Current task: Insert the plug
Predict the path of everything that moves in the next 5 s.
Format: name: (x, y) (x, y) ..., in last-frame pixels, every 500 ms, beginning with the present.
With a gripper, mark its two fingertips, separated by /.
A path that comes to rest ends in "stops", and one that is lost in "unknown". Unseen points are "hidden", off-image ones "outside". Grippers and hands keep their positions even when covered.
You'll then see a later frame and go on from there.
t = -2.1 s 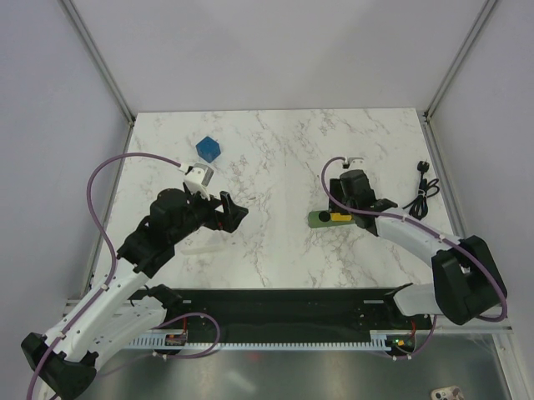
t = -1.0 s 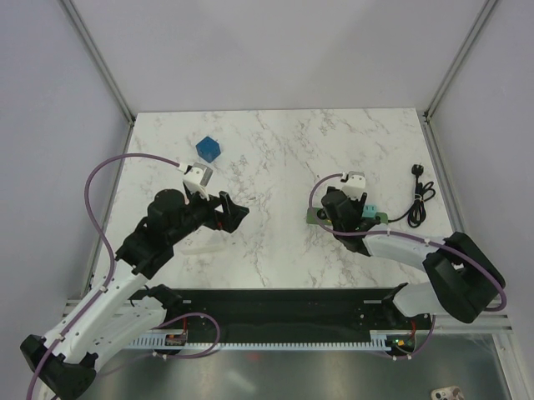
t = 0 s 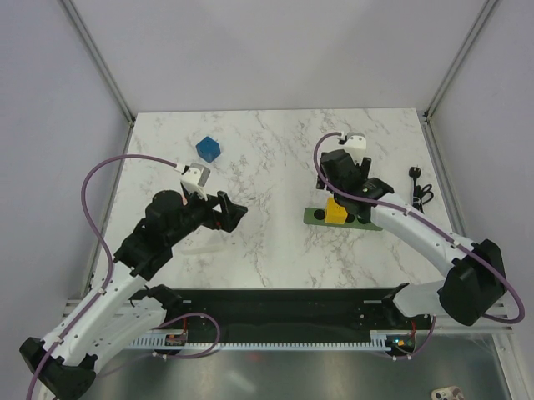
white triangular power strip: (202, 236) (202, 236) (202, 236) (202, 236) (202, 236) (202, 236) (202, 236) (202, 236) (202, 236) (207, 232) (214, 228)
robot's left gripper: (221, 198)/(246, 207) (220, 197)/(244, 206) (219, 197)/(244, 206) (221, 198)/(245, 206) (220, 198)/(245, 201) (206, 195)/(234, 191) (173, 218)/(194, 198) (176, 217)/(197, 199) (176, 197)/(201, 184) stops
robot's right gripper: (326, 177)/(352, 180) (340, 206)/(341, 206) (336, 201)/(337, 201) (333, 208)/(333, 208) (337, 209)/(337, 209) (328, 201)/(339, 201) (307, 198)/(334, 196) (260, 215)/(283, 214) (227, 231)/(249, 234) (213, 240)/(233, 241) (214, 237)/(224, 239)

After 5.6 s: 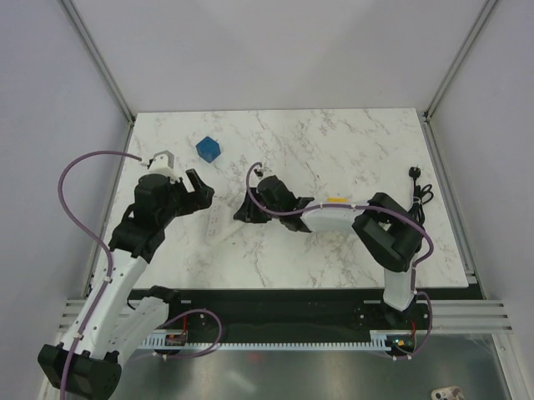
blue cube plug: (208, 149) (208, 149) (208, 149) (208, 150) (214, 151) (256, 157) (276, 164) (277, 179) (278, 189) (277, 184) (276, 176)
white triangular power strip: (222, 223) (237, 223) stops
robot's left gripper: (187, 196)/(212, 189) (189, 161)/(217, 158) (193, 142)/(218, 144) (192, 141)/(214, 149) (205, 148)/(216, 153) (239, 131)/(251, 142) (266, 161)/(276, 179) (267, 177)/(276, 194) (270, 181)/(278, 199) (261, 177)/(274, 200) (263, 171)/(276, 197)
robot's right gripper: (238, 216)/(245, 216) (261, 214)/(272, 211) (263, 206)/(278, 199) (262, 209)/(277, 204) (262, 208)/(277, 202) (280, 178)/(299, 180) (284, 175)/(298, 179) (286, 173)/(296, 175) (275, 182)/(286, 186) (274, 180)/(278, 187) (284, 171)/(277, 176)

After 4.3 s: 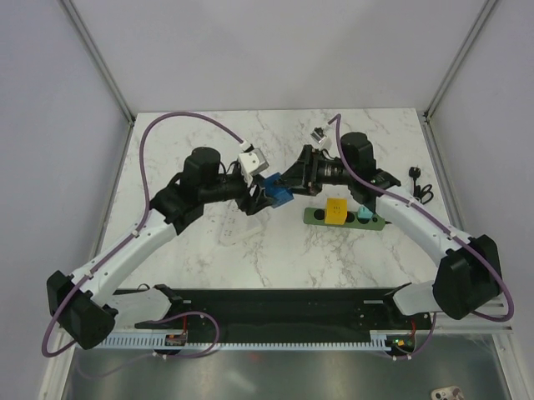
blue cube plug: (277, 190) (277, 175) (274, 179) (270, 183) (252, 192) (231, 197) (228, 193) (227, 185) (225, 188) (224, 200) (227, 211)
robot's left gripper: (267, 182)/(277, 200) (260, 170)/(274, 197) (267, 169)/(278, 197) (269, 174)/(277, 194) (244, 186)/(255, 202) (220, 194)/(233, 208) (221, 186)/(226, 204) (221, 177)/(227, 194) (219, 180)/(226, 196) (221, 194)/(227, 210) (223, 203)/(230, 218)
robot's right gripper: (275, 183)/(283, 189) (281, 169)/(277, 175) (280, 174)/(273, 182) (275, 175)/(268, 186) (282, 172)/(278, 185) (273, 197)/(288, 203) (260, 232)/(276, 245) (241, 228)/(251, 241) (251, 219)/(255, 224) (253, 228)/(259, 230) (257, 233)/(271, 236)

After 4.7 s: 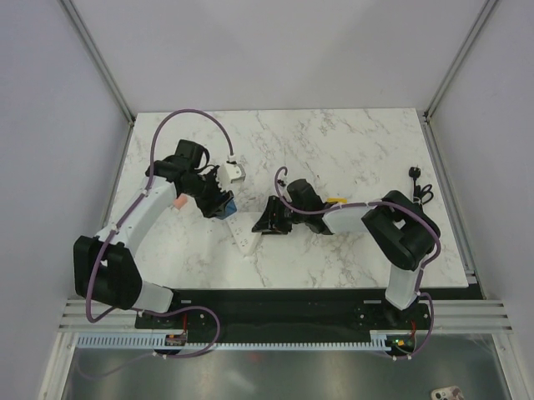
blue cube plug: (224, 207) (229, 213) (231, 219) (231, 220) (231, 220) (233, 219) (238, 218) (243, 216) (245, 214) (250, 212) (258, 207)
white triangular power strip: (247, 229) (248, 232) (249, 233) (249, 233) (249, 233) (251, 232) (256, 230) (260, 229) (264, 226) (268, 223) (276, 218)
robot's left gripper: (219, 199)/(225, 214) (223, 204)/(230, 219) (226, 212)/(232, 226) (225, 212)/(231, 226) (226, 211)/(232, 225) (228, 211)/(235, 225) (234, 210)/(241, 224) (238, 209)/(244, 223) (240, 207)/(248, 221) (245, 205)/(253, 219) (254, 200)/(263, 213)
robot's right gripper: (254, 230)/(262, 232) (263, 234)/(280, 237) (269, 216)/(287, 218) (279, 204)/(300, 207) (281, 204)/(303, 207) (281, 206)/(302, 210) (283, 219)/(301, 223) (283, 216)/(300, 220) (287, 216)/(303, 219) (292, 221)/(308, 224) (292, 222)/(306, 224)

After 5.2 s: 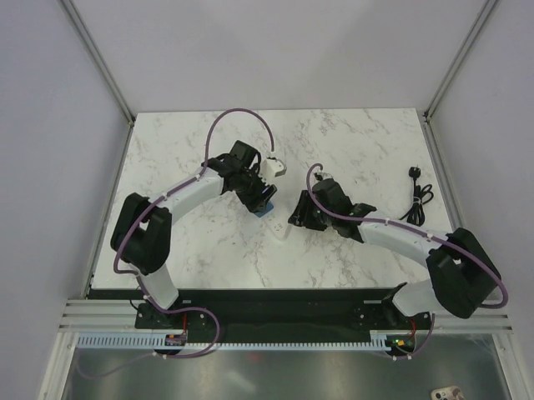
blue cube plug: (262, 205) (262, 204) (261, 203) (258, 203) (248, 207) (244, 208) stops
white triangular power strip: (279, 216) (279, 215) (278, 213) (274, 214) (265, 220) (260, 223) stops
robot's left gripper: (255, 199)/(264, 212) (256, 198)/(265, 211) (257, 197)/(267, 209) (255, 195)/(265, 207) (248, 193)/(264, 213) (210, 165)/(236, 177) (159, 186)/(187, 189) (168, 199)/(192, 202) (171, 197)/(192, 202) (176, 207)/(193, 209) (176, 203)/(195, 205)
robot's right gripper: (290, 220)/(302, 222) (286, 212)/(295, 214) (285, 209)/(292, 211) (284, 207)/(290, 209) (274, 216)/(278, 217) (270, 216)/(289, 222) (273, 203)/(295, 207) (277, 208)/(299, 210) (279, 211)/(301, 212) stops

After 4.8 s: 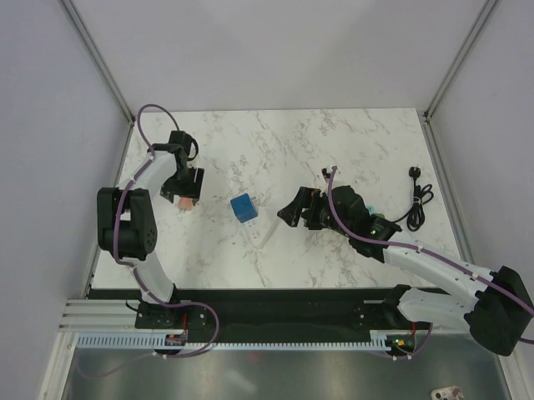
small pink plug: (186, 202) (188, 201) hidden (218, 139) (223, 149) (223, 153) (223, 156) (225, 158) (241, 169) (272, 194) (270, 200)
robot's left gripper: (174, 202)/(194, 204) (183, 208)/(193, 208) (193, 185)/(203, 182) (219, 153)/(224, 146) (228, 162)/(230, 155) (226, 165)/(228, 159) (229, 168)/(231, 161) (229, 174)/(233, 164) (231, 179)/(239, 176) (252, 189)/(257, 196) (259, 197)/(261, 205)
robot's right gripper: (279, 213)/(301, 214) (280, 212)/(302, 213) (276, 209)/(297, 206) (251, 192)/(274, 177) (217, 181)/(240, 162) (215, 180)/(241, 161) (217, 175)/(242, 156) (222, 165)/(229, 160) (250, 171)/(257, 165) (274, 200)/(278, 195) (272, 209)/(273, 205)

